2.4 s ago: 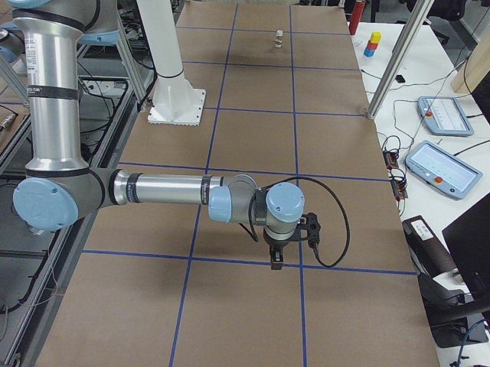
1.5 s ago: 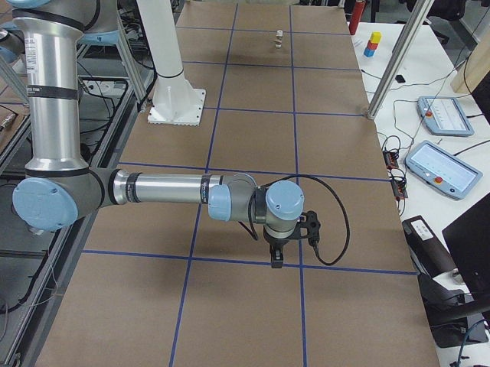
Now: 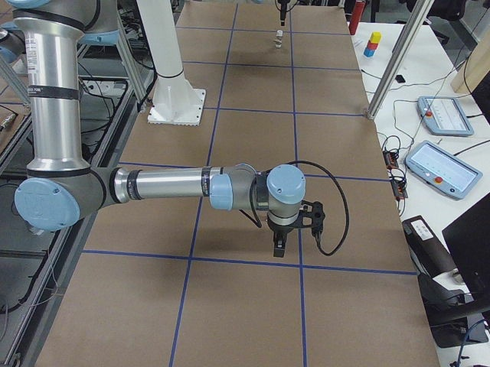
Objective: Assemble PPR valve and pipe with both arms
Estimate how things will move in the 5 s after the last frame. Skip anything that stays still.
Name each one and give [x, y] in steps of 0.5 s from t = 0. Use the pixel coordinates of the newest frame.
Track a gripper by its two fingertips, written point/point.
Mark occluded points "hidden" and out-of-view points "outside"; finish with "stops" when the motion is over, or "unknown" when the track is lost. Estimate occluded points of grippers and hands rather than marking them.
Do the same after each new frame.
white PPR valve with brass middle: [279, 39] [279, 39] [279, 39] [279, 39] [279, 39] [284, 46] [292, 57] [290, 78] [284, 94] [279, 101] [277, 103]
robot's left gripper: [282, 21]/[281, 27] [280, 28]/[279, 35] [280, 33]/[278, 40] [279, 34]/[278, 41] [279, 36]/[278, 40] [289, 34]/[288, 38] [295, 51]/[295, 56] [292, 81]/[292, 86] [286, 93]/[285, 99] [281, 98]/[280, 103] [280, 99]/[279, 104]
robot's right gripper: [280, 224]/[279, 251] [283, 222]/[282, 250] [283, 221]/[282, 248] [283, 220]/[283, 247] [284, 218]/[284, 245] [286, 213]/[286, 240] stops

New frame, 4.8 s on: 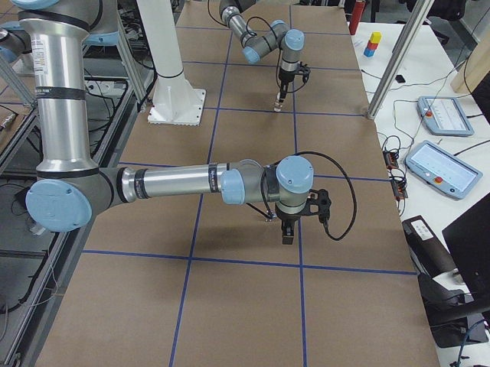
robot's left gripper: [280, 98]/[279, 104] [279, 100]/[278, 105] [280, 98]/[278, 107] [282, 95]/[280, 105] [296, 74]/[296, 84] [300, 60]/[299, 69] stops
robot's right gripper: [286, 212]/[286, 238] [286, 211]/[287, 238] [286, 211]/[287, 238] [286, 212]/[287, 238] [284, 214]/[286, 239] [283, 195]/[287, 216] [279, 192]/[282, 211] [271, 198]/[275, 217] [268, 204]/[272, 222] [268, 207]/[272, 222] [269, 211]/[271, 218]

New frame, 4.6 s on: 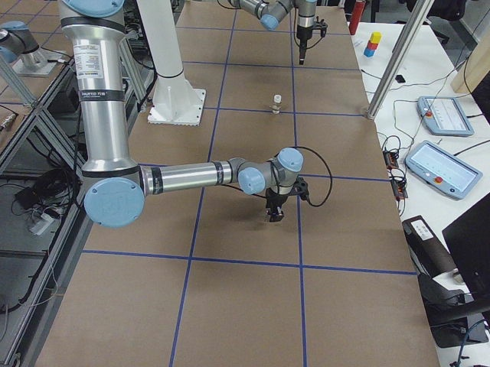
small chrome pipe fitting: [270, 216] [272, 212] [275, 194] [282, 151] [289, 108] [286, 91] [279, 87] [280, 89] stops
robot's left gripper: [300, 58]/[299, 66] [300, 58]/[299, 66] [300, 57]/[299, 66] [307, 41]/[304, 49] [308, 25]/[303, 32] stops
robot's right gripper: [268, 208]/[272, 221] [269, 211]/[271, 218] [277, 198]/[279, 204] [303, 147]/[305, 153] [295, 100]/[295, 104] [282, 82]/[282, 85] [279, 84]/[279, 87] [280, 87]/[280, 90] stops

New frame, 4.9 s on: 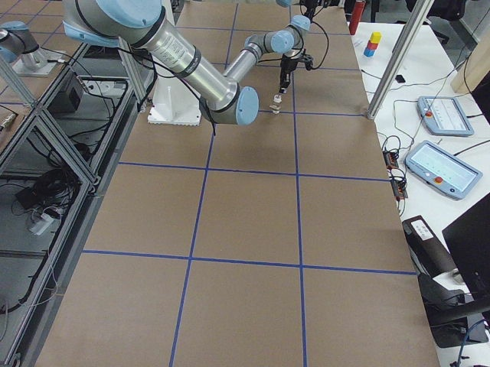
robot's right gripper: [280, 90]/[281, 93] [279, 89]/[280, 92] [279, 90]/[279, 93] [278, 91]/[278, 94] [277, 92]/[278, 95] [277, 93]/[278, 96] [277, 93]/[278, 96] [277, 93]/[277, 96] [276, 89]/[278, 98] [279, 85]/[280, 96] [294, 92]/[297, 105]

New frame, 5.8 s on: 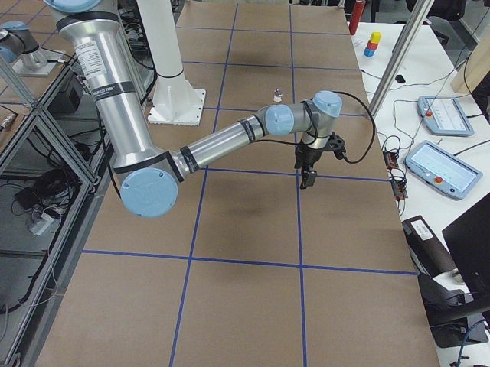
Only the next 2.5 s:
robot's left gripper: outside/[289, 7] outside/[280, 7] [278, 1]/[276, 8] outside/[278, 5] outside/[276, 1] outside/[276, 1]
robot's right gripper: [296, 168]/[302, 187] [293, 203]/[296, 225] [275, 226]/[277, 251] [255, 243]/[254, 270] [251, 246]/[249, 274] [252, 245]/[250, 273]

